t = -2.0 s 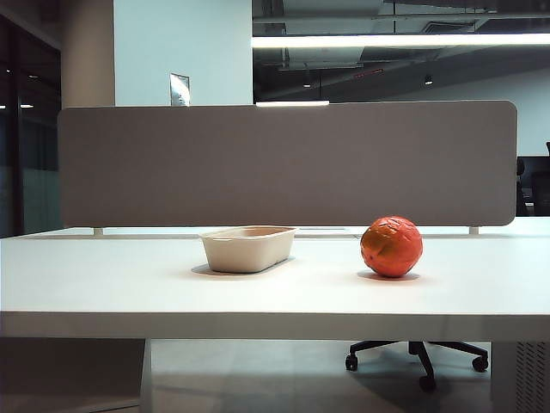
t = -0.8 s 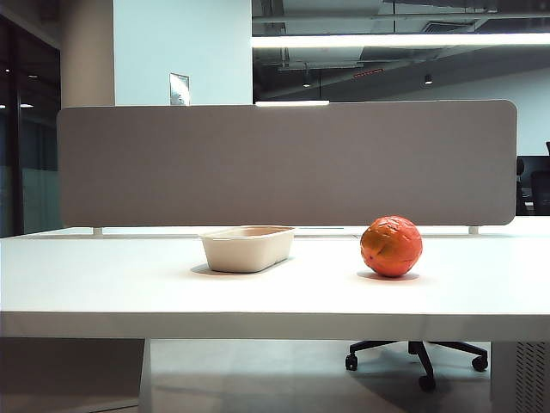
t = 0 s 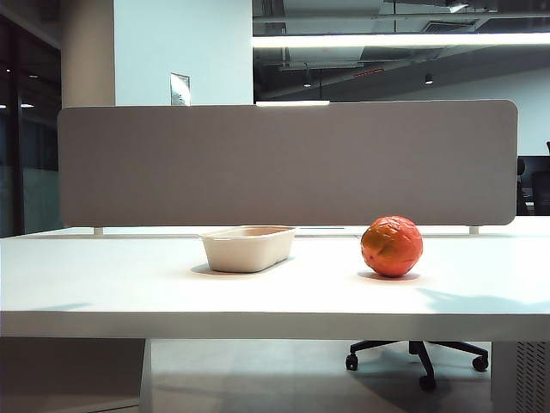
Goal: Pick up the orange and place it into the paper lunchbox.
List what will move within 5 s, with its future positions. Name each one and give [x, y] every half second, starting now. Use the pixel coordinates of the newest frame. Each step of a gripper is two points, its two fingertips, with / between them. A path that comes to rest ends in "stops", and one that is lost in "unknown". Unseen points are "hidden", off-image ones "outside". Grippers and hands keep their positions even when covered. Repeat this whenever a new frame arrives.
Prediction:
orange: [392, 247] [392, 247] [392, 247] [392, 247] [392, 247] [391, 246] [393, 246] [394, 242] [350, 157] [282, 185] [264, 206]
robot's left gripper: outside outside outside outside [106, 6]/[106, 6] [107, 7]/[107, 7] [108, 10]/[108, 10] [109, 9]/[109, 9] [115, 15]/[115, 15] stops
robot's right gripper: outside [443, 13]/[446, 14] [408, 16]/[466, 31] [365, 137]/[416, 141] [357, 187]/[405, 188] [357, 234]/[405, 232] [363, 241]/[411, 238] [367, 239]/[406, 236] [321, 127]/[355, 129] [244, 172]/[276, 174] [243, 202]/[274, 204]

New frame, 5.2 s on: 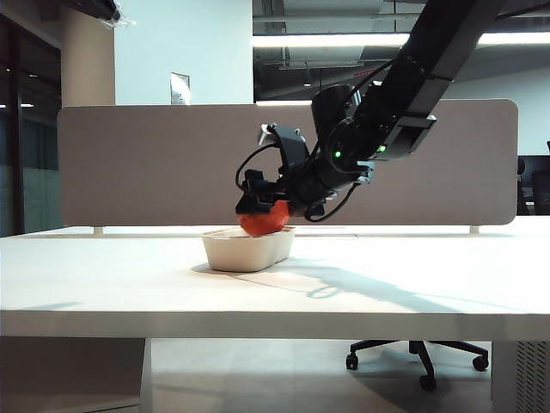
orange: [263, 213] [253, 234] [245, 237] stops
robot's left gripper: [117, 15]/[117, 15] [118, 15]/[118, 15] [113, 27]/[113, 27] outside outside [92, 18]/[92, 18] [57, 89]/[57, 89] outside outside outside outside
robot's right gripper: [239, 208]/[271, 209] [224, 216]/[265, 218] [276, 151]/[276, 151] [350, 90]/[350, 90] [436, 52]/[436, 52] [467, 50]/[467, 50] [517, 73]/[525, 74] [517, 74]/[526, 75] [517, 74]/[526, 75] [518, 72]/[527, 73] outside

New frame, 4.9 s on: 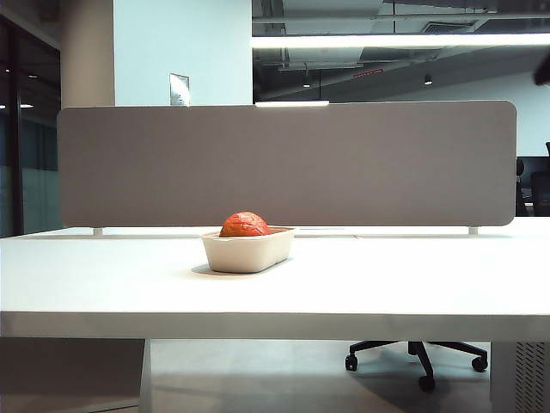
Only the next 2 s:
robot's right gripper: [547, 59]/outside outside outside stops

